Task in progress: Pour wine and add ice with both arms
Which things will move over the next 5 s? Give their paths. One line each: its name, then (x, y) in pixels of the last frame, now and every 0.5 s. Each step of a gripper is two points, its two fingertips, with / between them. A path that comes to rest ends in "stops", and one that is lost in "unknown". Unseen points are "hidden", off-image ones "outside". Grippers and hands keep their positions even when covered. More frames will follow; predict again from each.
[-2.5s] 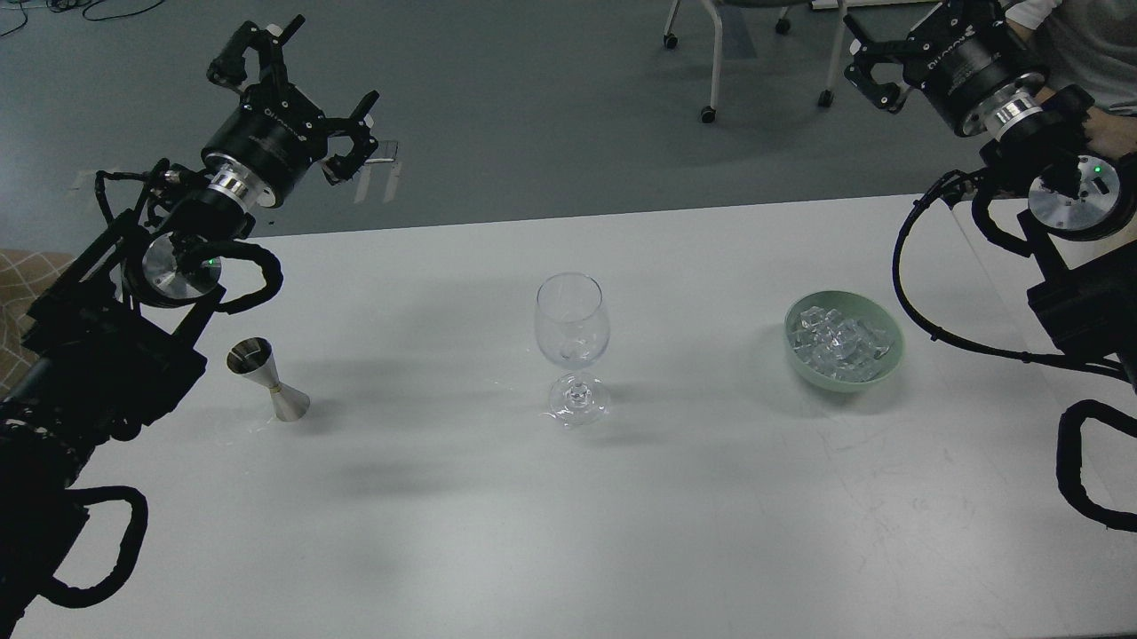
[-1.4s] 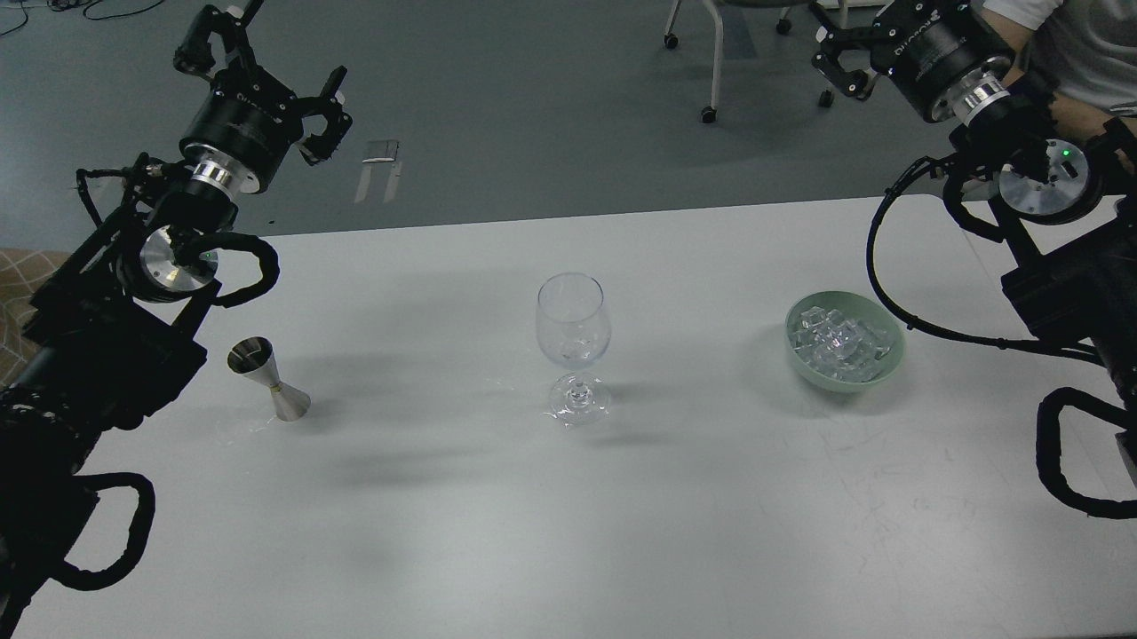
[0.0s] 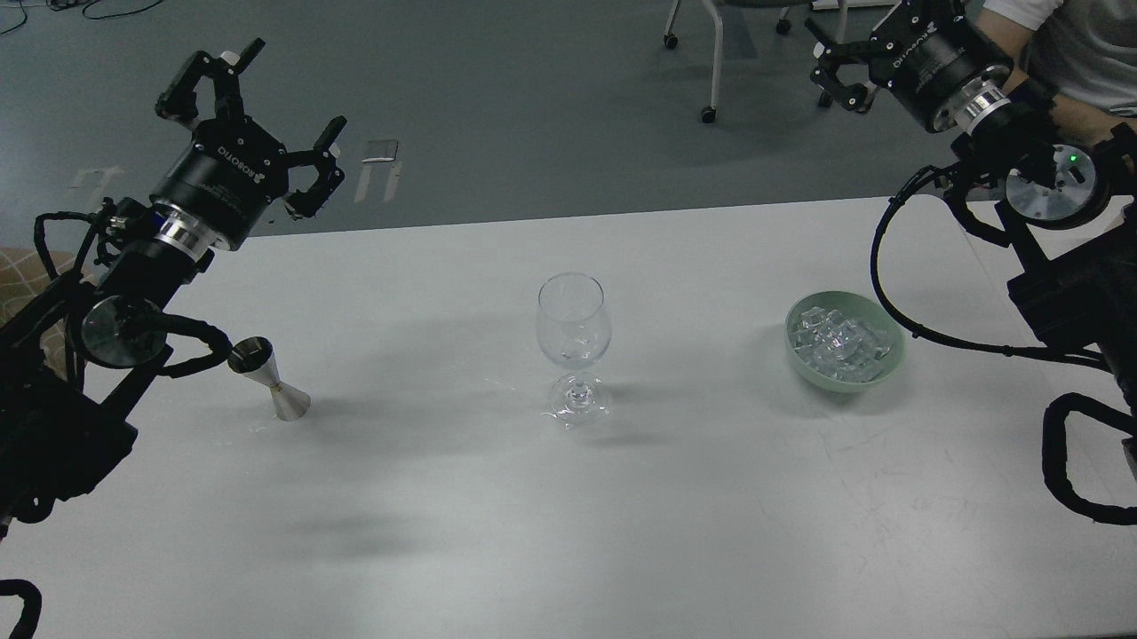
robot's left gripper: (259, 44)/(335, 113) (237, 106)/(307, 182) (263, 150)/(296, 223) (287, 236)/(274, 276) (260, 333)/(219, 340) (158, 208)/(177, 278) outside/(64, 239) outside/(76, 241) (2, 191)/(94, 252) outside/(27, 191) outside/(38, 164)
robot's right gripper: outside/(812, 21) outside/(817, 23) outside/(825, 25) outside/(842, 19) outside/(847, 16) outside/(852, 15) outside/(852, 17) outside/(851, 23) stops

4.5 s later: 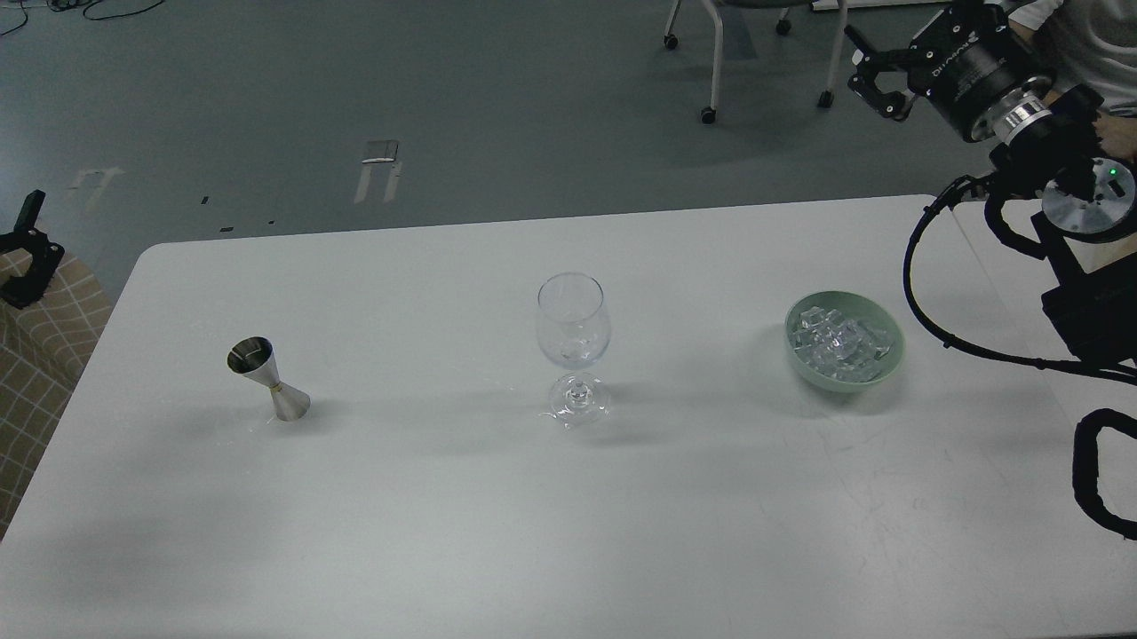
robot's left gripper: outside/(29, 191) outside/(36, 162) outside/(96, 256) (63, 383)/(141, 409) (139, 416)/(200, 428) (216, 382)/(272, 393) (235, 402)/(289, 412) (242, 386)/(301, 396) (235, 385)/(302, 395) (227, 379)/(296, 389) (238, 378)/(305, 389)
robot's right gripper: outside/(852, 29) outside/(855, 28) outside/(861, 39) outside/(866, 59) outside/(871, 73) (955, 4)/(880, 81) (955, 6)/(881, 83) (965, 6)/(890, 83) (974, 6)/(899, 83) (992, 0)/(915, 79) (1002, 2)/(925, 81)

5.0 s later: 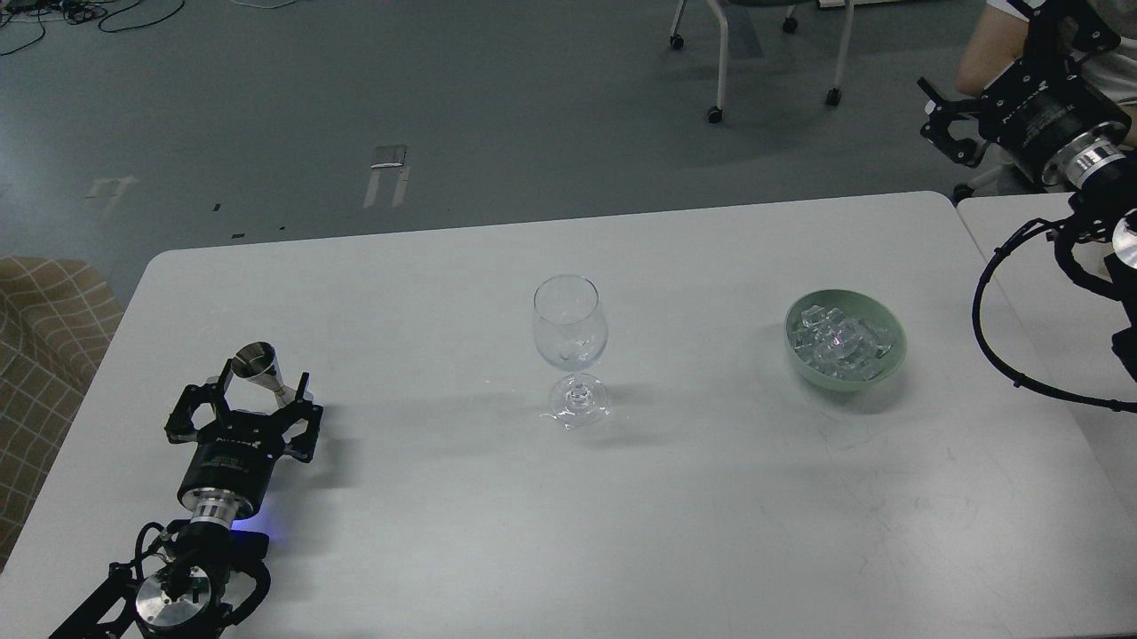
robot's left gripper: (237, 378)/(304, 389) (238, 364)/(305, 376) (223, 335)/(292, 349) (231, 334)/(299, 352) (211, 342)/(280, 357) (207, 336)/(277, 351) (210, 340)/(278, 354) (214, 357)/(280, 370) (226, 372)/(288, 383) (228, 374)/(279, 383) (245, 355)/(291, 364)
robot's right gripper: (1002, 3)/(925, 81) (1002, 7)/(925, 85) (1002, 6)/(925, 84) (1002, 6)/(925, 84) (1000, 14)/(923, 91) (1002, 11)/(925, 88) (1007, 9)/(930, 87) (1012, 12)/(934, 89) (1019, 16)/(939, 92) (1019, 36)/(941, 110) (1028, 36)/(950, 110)

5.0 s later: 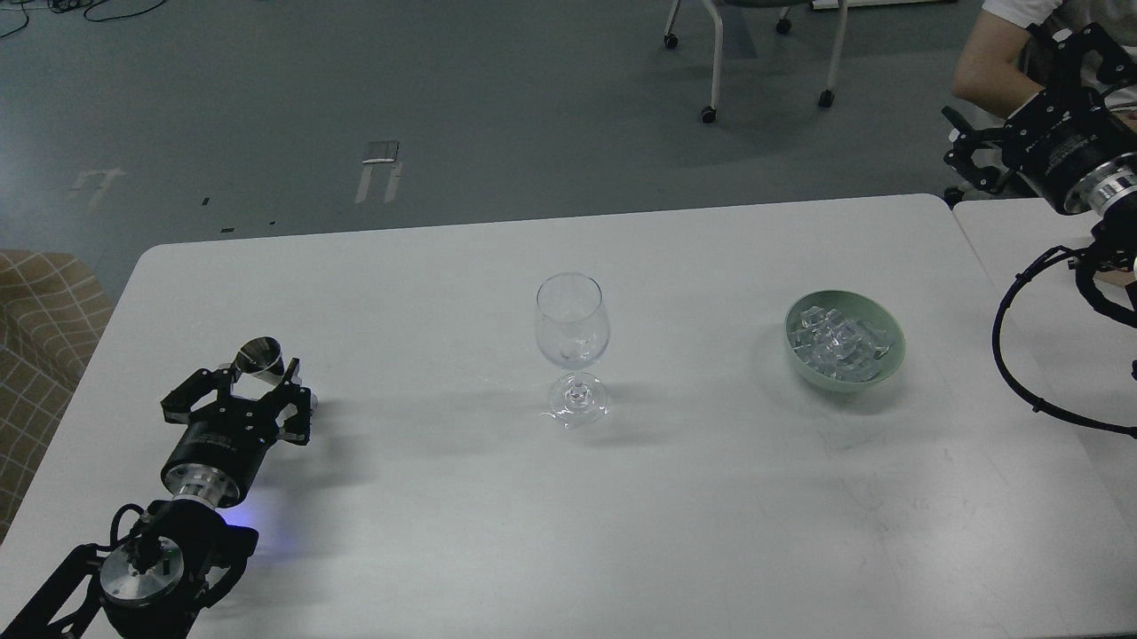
metal jigger: (274, 376) (274, 376) (274, 375) (274, 371) (271, 366) (268, 360) (263, 346) (256, 336) (251, 323) (254, 315) (276, 291)
robot's left gripper: (245, 356)/(291, 365) (248, 347)/(291, 355) (252, 350)/(289, 356) (254, 349)/(290, 355) (252, 347)/(288, 353) (250, 339)/(286, 345) (248, 324)/(279, 329) (244, 318)/(274, 323) (253, 313)/(259, 314) (254, 312)/(254, 312) (283, 289)/(283, 289)
robot's right gripper: (1027, 36)/(949, 110) (1039, 32)/(960, 107) (1039, 30)/(960, 106) (1040, 30)/(961, 106) (1041, 30)/(961, 106) (1041, 29)/(961, 105) (1041, 29)/(961, 105) (1040, 28)/(960, 103) (1047, 25)/(966, 101) stops

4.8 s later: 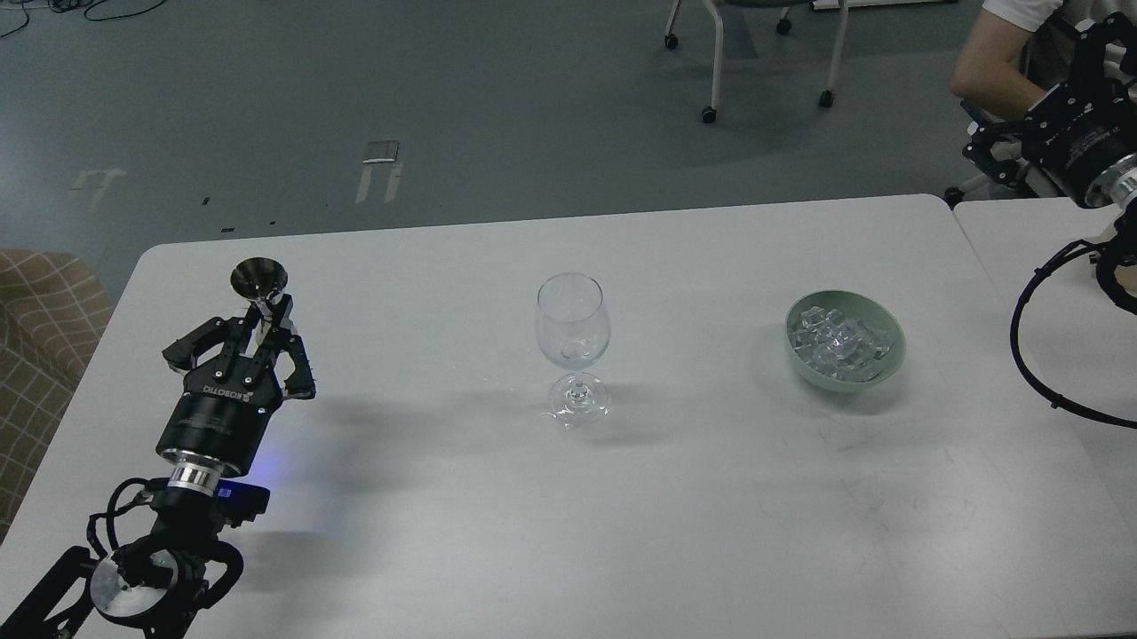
metal jigger: (265, 304) (302, 265) (391, 251) (442, 255) (468, 258) (493, 265) (503, 268) (513, 270) (517, 269) (523, 265) (527, 251)
robot's left gripper: (273, 297)/(273, 297) (309, 262)/(309, 262) (398, 240)/(398, 240) (461, 252)/(461, 252) (474, 247)/(474, 247) (511, 261)/(511, 261) (512, 258)/(512, 258) (519, 259)/(519, 259) (518, 253)/(518, 253) (521, 254)/(521, 254) (524, 238)/(524, 238)
robot's right gripper: (1049, 26)/(969, 102) (1050, 27)/(969, 103) (1061, 35)/(981, 111) (1063, 40)/(983, 115) (1064, 40)/(984, 115) (1078, 36)/(996, 113) (1082, 36)/(1000, 113) (1099, 27)/(1014, 105) (1099, 19)/(1012, 97) (1109, 13)/(1019, 92) (1108, 13)/(1018, 91)

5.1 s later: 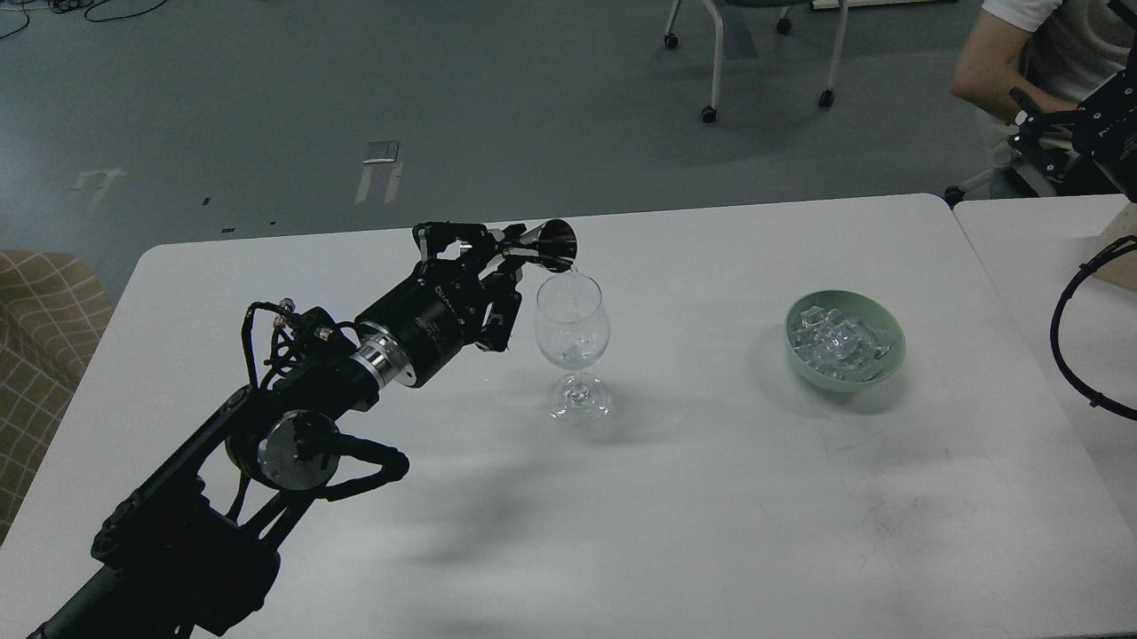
metal jigger: (528, 247) (519, 240) (515, 225) (512, 210) (507, 192) (512, 177) (510, 161) (380, 127) (301, 167) (238, 214) (238, 272)
robot's left gripper: (523, 235)/(523, 235) (508, 225)/(508, 225) (521, 219)/(521, 219) (506, 194)/(506, 194) (508, 180)/(508, 180) (530, 166)/(530, 166) (526, 144)/(526, 144) (430, 94)/(430, 94) (297, 158)/(297, 158) (238, 211)/(238, 211) (238, 271)/(238, 271)
robot's right gripper: (1111, 11)/(1021, 90) (1115, 8)/(1025, 87) (1116, 8)/(1025, 88) (1121, 6)/(1029, 85) outside/(1039, 81) outside/(1054, 71) outside/(1067, 58) outside/(1068, 62) outside/(1053, 71) outside/(1055, 82) outside/(1049, 88)

